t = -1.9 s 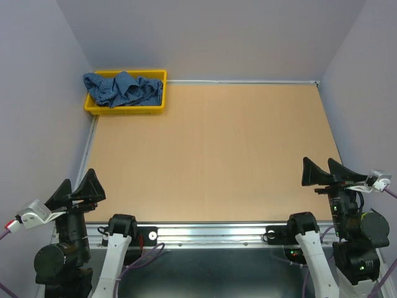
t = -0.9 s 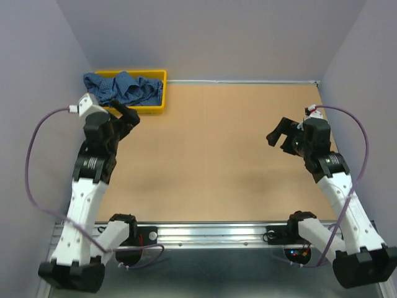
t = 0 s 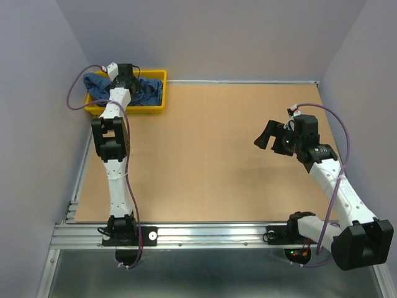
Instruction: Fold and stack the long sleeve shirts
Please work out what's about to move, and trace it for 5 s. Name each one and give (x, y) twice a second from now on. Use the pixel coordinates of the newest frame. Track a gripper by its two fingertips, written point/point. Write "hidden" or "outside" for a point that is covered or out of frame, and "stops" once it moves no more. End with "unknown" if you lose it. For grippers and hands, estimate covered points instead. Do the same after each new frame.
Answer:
blue checked long sleeve shirt: (125, 89) (127, 84) (145, 61) (178, 122) (200, 162) (200, 162) (200, 162) (201, 163) stops
robot's left gripper: (122, 101)/(135, 90) (130, 90)/(130, 90) (145, 7)/(145, 7) (172, 55)/(176, 55) (150, 146)/(168, 140) (147, 140)/(160, 129) (146, 127)/(156, 116) (153, 117)/(153, 117) (182, 81)/(182, 81) (159, 122)/(176, 117) (153, 178)/(167, 167)
robot's right gripper: (255, 142)/(272, 146) (255, 142)/(272, 146) (262, 138)/(278, 141) (271, 137)/(289, 139) (261, 142)/(277, 144) (242, 158)/(257, 159) (234, 163)/(249, 163) (233, 163)/(248, 163) (237, 157)/(252, 157) (237, 165)/(251, 166) (239, 175)/(253, 176)

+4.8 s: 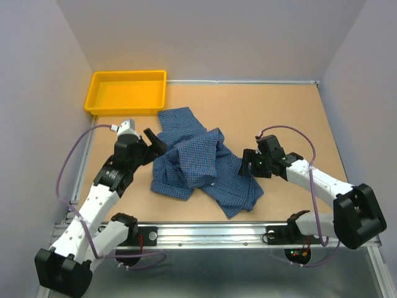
blue checked long sleeve shirt: (203, 165) (203, 162) (207, 154) (212, 143) (211, 142) (211, 142) (211, 142) (207, 155) (205, 163) (207, 155) (210, 148)
robot's left gripper: (150, 154)/(166, 145) (157, 184)/(169, 174) (159, 163)/(159, 163) (141, 129)/(158, 123) (131, 153)/(149, 146) (129, 153)/(147, 145) (129, 153)/(147, 145) (129, 153)/(147, 144) (139, 162)/(155, 153) (146, 149)/(160, 140) (143, 141)/(158, 133)
robot's right gripper: (238, 174)/(252, 175) (240, 175)/(253, 177) (261, 158)/(261, 158) (261, 132)/(277, 135) (195, 176)/(206, 164) (196, 172)/(197, 170) (193, 160)/(193, 160) (198, 201)/(201, 188) (244, 138)/(260, 140) (261, 145)/(271, 153) (259, 120)/(270, 126)

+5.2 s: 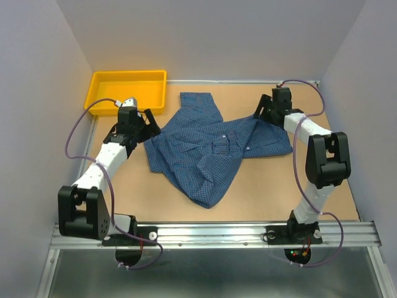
blue checked long sleeve shirt: (210, 147) (209, 147) (212, 149) (215, 152) (216, 158) (217, 165) (217, 164) (220, 158) stops
robot's left gripper: (142, 136)/(159, 129) (158, 137)/(176, 134) (164, 140)/(181, 138) (162, 141)/(179, 137) (158, 138)/(176, 135) (156, 154)/(173, 148) (156, 171)/(172, 163) (160, 156)/(175, 149) (152, 162)/(167, 155) (156, 166)/(165, 161) (164, 160)/(169, 157)
robot's right gripper: (254, 115)/(266, 119) (217, 132)/(231, 132) (230, 137)/(230, 137) (253, 163)/(253, 163) (253, 176)/(271, 181) (250, 156)/(264, 159) (247, 160)/(258, 163) (259, 161)/(259, 161) (272, 148)/(272, 148) (273, 156)/(273, 156) (273, 159)/(273, 159)

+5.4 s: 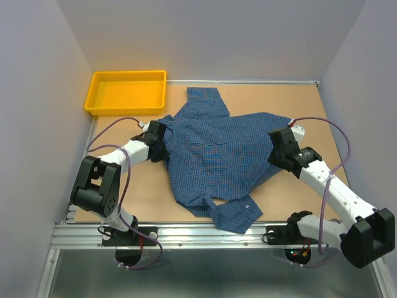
blue checked long sleeve shirt: (219, 155) (216, 153) (213, 149) (213, 153) (213, 155) (215, 157) (217, 159) (217, 159) (220, 163) (221, 172) (221, 176)
robot's left gripper: (163, 158)/(163, 158) (146, 158)/(146, 158) (144, 127)/(144, 127) (142, 145)/(158, 141) (149, 142)/(166, 138) (154, 161)/(171, 156) (151, 173)/(168, 168) (175, 130)/(193, 131) (209, 165)/(223, 173) (215, 192)/(227, 203) (191, 121)/(205, 122)
robot's right gripper: (276, 159)/(276, 159) (295, 161)/(295, 161) (301, 144)/(301, 144) (276, 155)/(291, 160) (257, 149)/(271, 152) (259, 172)/(272, 177) (259, 177)/(271, 185) (253, 122)/(263, 125) (258, 135)/(267, 138) (262, 149)/(272, 153) (268, 133)/(278, 137)

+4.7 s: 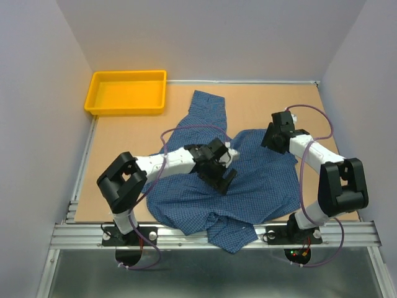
blue checked long sleeve shirt: (221, 176) (221, 176) (221, 176) (221, 175) (221, 174) (224, 170) (230, 164) (233, 161) (234, 161) (233, 148) (233, 148)
robot's left gripper: (212, 183)/(225, 193) (191, 120)/(202, 119) (192, 129)/(201, 128) (178, 130)/(188, 127) (182, 126)/(197, 122) (177, 141)/(192, 139) (182, 115)/(197, 113) (183, 117)/(199, 114) (177, 155)/(193, 153) (177, 138)/(192, 135) (169, 131)/(186, 126)
robot's right gripper: (266, 145)/(276, 149) (268, 135)/(276, 138) (273, 142)/(279, 146) (288, 147)/(294, 152) (273, 141)/(282, 146) (265, 145)/(276, 149) (271, 123)/(283, 129) (273, 129)/(287, 136) (271, 148)/(285, 156) (268, 130)/(282, 137) (275, 125)/(292, 135)

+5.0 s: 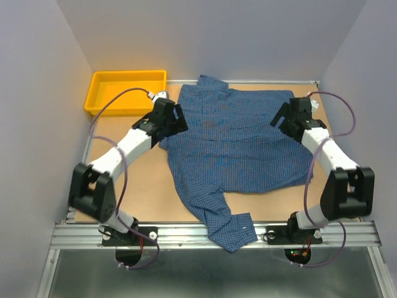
robot's left gripper: (168, 132)/(185, 126) (157, 179)/(173, 172) (158, 177)/(174, 170) (158, 176)/(173, 170) (164, 175)/(175, 170) (174, 172)/(179, 170) (170, 177)/(170, 177) (167, 169)/(167, 169) (168, 158)/(168, 158) (171, 150)/(172, 150) (170, 148)/(173, 147)
robot's right gripper: (277, 125)/(294, 136) (297, 158)/(310, 173) (299, 176)/(305, 184) (304, 185)/(304, 185) (304, 178)/(304, 178) (302, 175)/(302, 175) (305, 171)/(305, 171) (313, 156)/(313, 156) (304, 140)/(304, 140) (299, 141)/(300, 141) (299, 125)/(301, 127)

